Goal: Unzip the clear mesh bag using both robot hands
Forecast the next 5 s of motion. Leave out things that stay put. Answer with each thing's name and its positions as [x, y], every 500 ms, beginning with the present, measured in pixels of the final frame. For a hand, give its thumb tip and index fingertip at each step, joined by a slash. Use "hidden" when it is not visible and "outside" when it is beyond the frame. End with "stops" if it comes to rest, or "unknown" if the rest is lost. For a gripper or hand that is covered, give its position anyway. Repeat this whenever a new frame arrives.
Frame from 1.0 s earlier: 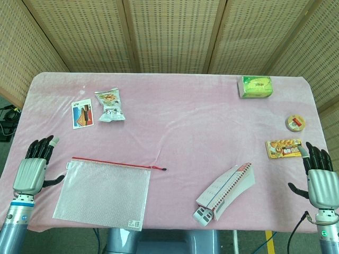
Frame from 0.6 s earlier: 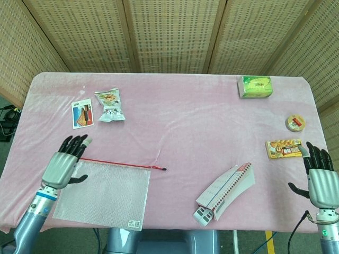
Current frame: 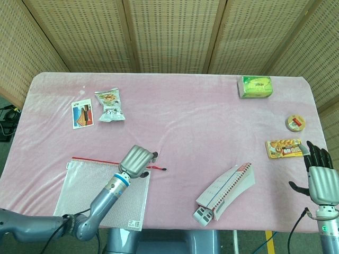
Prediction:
clear mesh bag with red zipper: [104, 194] [104, 194] [104, 194] [104, 194] [104, 194] [104, 194] [109, 188] [115, 180] [126, 171] [135, 165] [142, 163]
left robot hand: [148, 173]/[154, 160] [156, 173]/[161, 163] [158, 173]/[163, 165] [159, 171]/[163, 166] [160, 169]/[163, 166] [160, 166]/[163, 164] [154, 151]/[156, 150] [150, 140]/[152, 139] [158, 133]/[160, 131] [166, 126]/[167, 124] [174, 127]/[176, 125]
right robot hand: [290, 182]/[300, 144] [290, 182]/[300, 144] [290, 182]/[300, 144] [290, 182]/[300, 144] [290, 182]/[300, 144] [289, 182]/[299, 145] [283, 183]/[292, 147] [261, 167]/[261, 128] [216, 153]/[211, 123] [190, 153]/[185, 127] [178, 148]/[178, 127]

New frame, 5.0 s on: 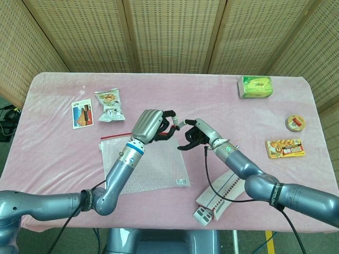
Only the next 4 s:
clear mesh bag with red zipper: [142, 163] [147, 162] [149, 162] [154, 156] [154, 156] [157, 150] [159, 145] [159, 142] [156, 143]
left robot hand: [174, 127]/[176, 125] [179, 128]/[181, 125] [180, 130]/[183, 126] [178, 128]/[180, 125] [165, 122]/[166, 120] [145, 117]/[147, 115] [122, 112]/[123, 110] [103, 108]/[105, 106] [101, 115]/[94, 87]
right robot hand: [178, 148]/[178, 127] [173, 144]/[177, 124] [172, 143]/[179, 126] [177, 138]/[180, 134] [175, 135]/[180, 134] [179, 130]/[184, 129] [186, 126]/[192, 126] [191, 125]/[198, 124] [193, 133]/[197, 104]

